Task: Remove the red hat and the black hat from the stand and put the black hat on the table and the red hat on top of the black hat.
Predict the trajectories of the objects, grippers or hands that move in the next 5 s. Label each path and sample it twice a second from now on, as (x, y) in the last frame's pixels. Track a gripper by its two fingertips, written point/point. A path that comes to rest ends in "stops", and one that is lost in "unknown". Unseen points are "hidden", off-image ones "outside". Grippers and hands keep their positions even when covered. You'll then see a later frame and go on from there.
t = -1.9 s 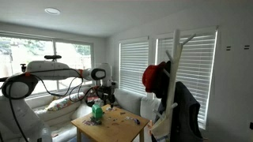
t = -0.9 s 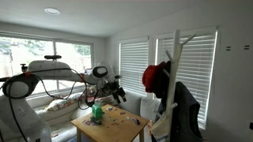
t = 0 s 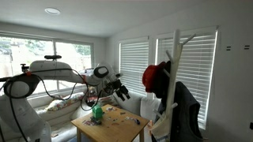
red hat: (152, 77) (152, 77) (152, 77) (152, 77) (152, 76) (153, 76) (151, 74) (149, 72) (143, 79) (137, 86) (130, 93)
gripper: (129, 98)/(125, 100) (137, 91)/(135, 93) (141, 86)/(141, 86) (145, 81)/(144, 81) (146, 79)/(146, 78) (147, 77)/(147, 77) (146, 76)/(146, 76) (144, 72)/(144, 72) (140, 73)/(140, 73) (134, 84)/(134, 83) (125, 92)/(125, 92)

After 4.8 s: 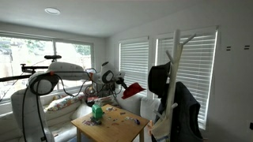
red hat: (133, 91) (126, 97) (122, 103) (119, 114) (118, 121) stops
gripper: (129, 90)/(129, 89) (121, 96)/(121, 95) (119, 103)/(119, 103) (119, 106)/(118, 103) (124, 102)/(120, 96) (131, 94)/(126, 90) (136, 92)/(131, 90) (140, 91)/(136, 90) (147, 84)/(143, 84) (151, 81)/(147, 81) (154, 81)/(151, 80)

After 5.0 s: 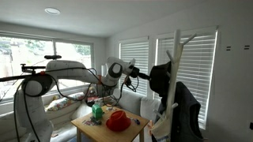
black hat: (160, 78) (155, 76) (150, 74) (145, 73) (137, 78) (126, 87) (118, 95) (117, 101) (116, 111) (116, 111) (114, 109)
gripper: (154, 81)/(151, 80) (152, 77)/(152, 77) (147, 70)/(146, 70) (139, 71)/(139, 71) (131, 76)/(131, 76) (123, 84)/(123, 83) (115, 95)/(115, 94) (116, 99)/(115, 98) (115, 107)/(115, 106) (114, 107)/(114, 106) (113, 104)/(113, 103)

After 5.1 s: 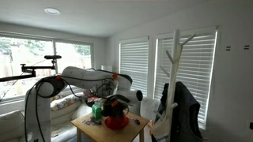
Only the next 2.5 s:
black hat: (114, 108) (115, 110) (115, 112) (115, 115) stops
gripper: (113, 104)/(113, 103) (114, 106)/(113, 106) (114, 109)/(114, 108) (116, 112)/(114, 107) (121, 108)/(116, 100) (122, 102)/(115, 94)

